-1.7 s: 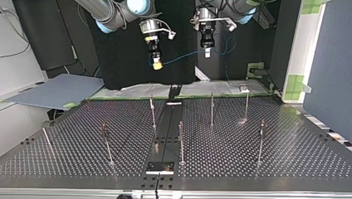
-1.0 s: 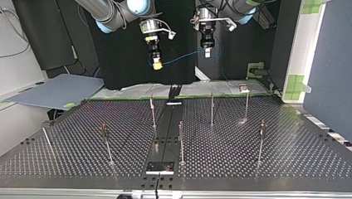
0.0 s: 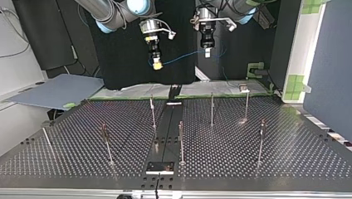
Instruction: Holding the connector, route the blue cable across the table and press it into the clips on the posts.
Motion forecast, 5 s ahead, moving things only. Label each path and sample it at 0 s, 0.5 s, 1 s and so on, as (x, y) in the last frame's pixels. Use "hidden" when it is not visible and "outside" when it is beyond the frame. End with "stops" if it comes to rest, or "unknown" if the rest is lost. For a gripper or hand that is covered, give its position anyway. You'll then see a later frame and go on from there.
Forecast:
blue cable with connector: (206, 52) (206, 52) (206, 52) (206, 52) (206, 52) (206, 52) (206, 51) (207, 50) (209, 51) (212, 53) (215, 54)
robot's left gripper: (208, 57) (208, 57) (208, 57) (208, 57) (208, 57) (208, 57) (207, 54) (207, 54) (207, 54) (210, 53) (220, 57)
robot's right gripper: (158, 66) (158, 66) (158, 66) (158, 66) (158, 66) (158, 66) (158, 66) (158, 66) (165, 65) (165, 59) (168, 68)

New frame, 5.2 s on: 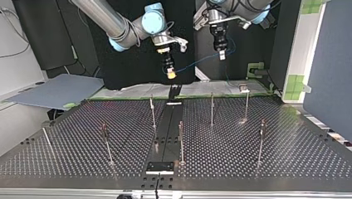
blue cable with connector: (217, 55) (226, 68) (236, 81) (244, 94) (251, 106) (253, 112) (253, 117) (253, 122) (254, 128) stops
robot's left gripper: (222, 59) (235, 70) (255, 87) (267, 99) (282, 111) (279, 123) (281, 132) (281, 139) (286, 141) (285, 135) (277, 123)
robot's right gripper: (172, 74) (184, 87) (192, 97) (201, 103) (204, 115) (207, 126) (209, 125) (209, 131) (206, 134) (207, 132) (202, 132)

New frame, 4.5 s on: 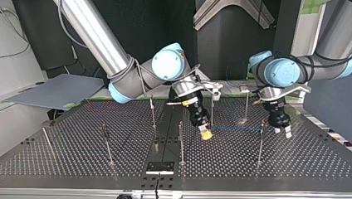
blue cable with connector: (254, 128) (253, 126) (252, 125) (252, 124) (252, 124) (252, 124) (252, 124) (251, 120) (250, 114) (248, 108) (246, 103)
robot's left gripper: (285, 135) (277, 123) (272, 113) (272, 110) (256, 114) (249, 124) (249, 132) (246, 133) (247, 131) (244, 119) (237, 103)
robot's right gripper: (207, 132) (202, 132) (201, 130) (199, 130) (199, 130) (199, 130) (199, 130) (199, 130) (199, 130) (198, 124) (194, 107)

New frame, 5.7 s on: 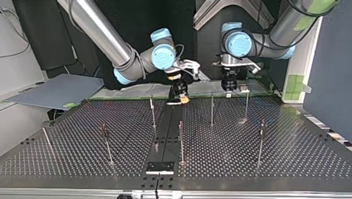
blue cable with connector: (242, 97) (241, 97) (241, 98) (240, 99) (239, 101) (239, 101) (238, 100) (238, 99) (238, 99) (237, 104) (237, 105)
robot's left gripper: (229, 97) (227, 94) (225, 98) (228, 108) (231, 113) (230, 109) (230, 105) (225, 96) (211, 87) (196, 90) (198, 97)
robot's right gripper: (185, 97) (184, 98) (182, 99) (175, 104) (170, 108) (170, 108) (170, 108) (168, 107) stops

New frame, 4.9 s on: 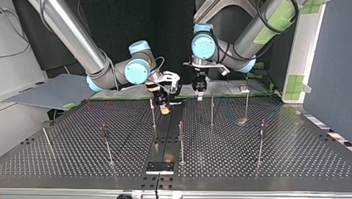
blue cable with connector: (237, 105) (237, 106) (237, 107) (237, 107) (237, 107) (237, 107) (237, 107) (235, 108) (233, 110) (232, 111) (230, 113)
robot's left gripper: (199, 97) (196, 103) (196, 106) (195, 111) (196, 113) (196, 113) (197, 111) (196, 115) (197, 111) (197, 116) (197, 124)
robot's right gripper: (166, 107) (167, 107) (167, 108) (166, 108) (164, 109) (164, 109) (164, 110) (161, 115) (154, 120) (150, 122) (146, 124)

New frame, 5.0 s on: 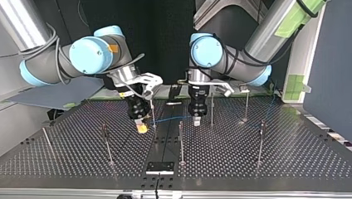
robot's left gripper: (197, 124) (201, 134) (200, 137) stops

